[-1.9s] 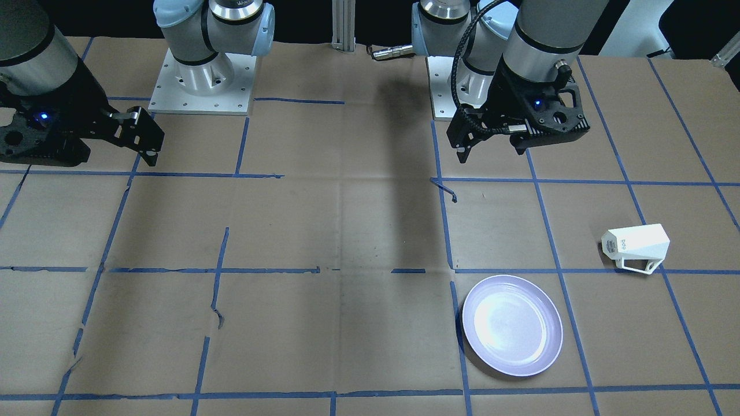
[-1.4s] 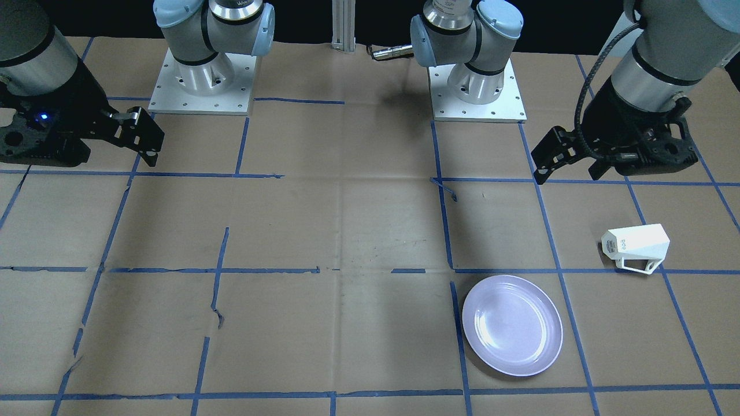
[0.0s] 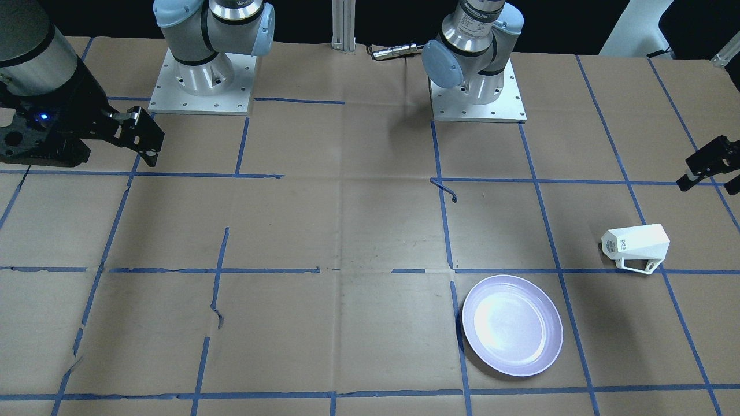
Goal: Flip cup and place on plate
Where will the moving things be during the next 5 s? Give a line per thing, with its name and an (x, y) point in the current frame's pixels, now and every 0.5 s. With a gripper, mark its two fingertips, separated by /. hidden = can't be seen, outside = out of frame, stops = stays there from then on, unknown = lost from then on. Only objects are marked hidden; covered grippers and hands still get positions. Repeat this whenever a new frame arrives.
white angular cup with handle: (636, 245) (636, 245) (636, 245) (636, 245) (636, 245) (636, 245) (636, 245) (642, 242) (656, 236) (672, 227) (692, 212)
robot's left gripper: (723, 191)/(679, 188) (735, 202)/(702, 197) (735, 214)/(717, 207) (712, 231)/(700, 217) (688, 244)/(686, 223) (654, 244)/(662, 223) (646, 242)/(661, 221) (649, 244)/(657, 232) (655, 237)/(655, 236) (694, 215)/(695, 214) (720, 197)/(720, 196)

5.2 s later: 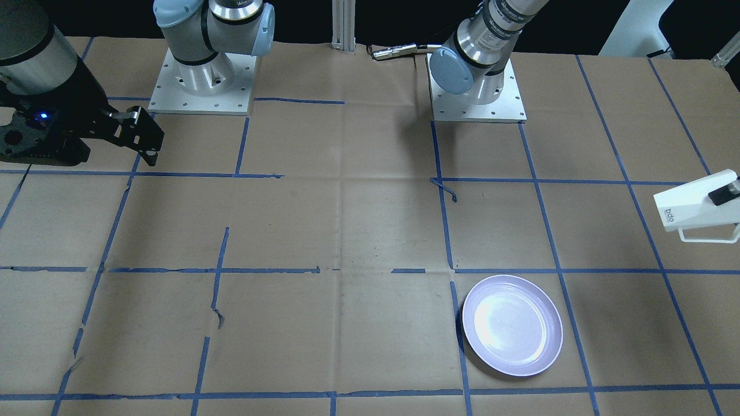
white angular cup with handle: (700, 206) (656, 224) (613, 242) (586, 270) (560, 297) (536, 321) (522, 318) (517, 307) stops
robot's left gripper: (712, 202)/(711, 201) (652, 227)/(650, 227) (587, 238)/(584, 238) (575, 250)/(572, 250) (549, 286)/(547, 286) (512, 320)/(509, 320) (505, 317)/(502, 317) (502, 310)/(496, 310) (517, 302)/(486, 303) (543, 255)/(492, 258) (530, 177)/(477, 181)

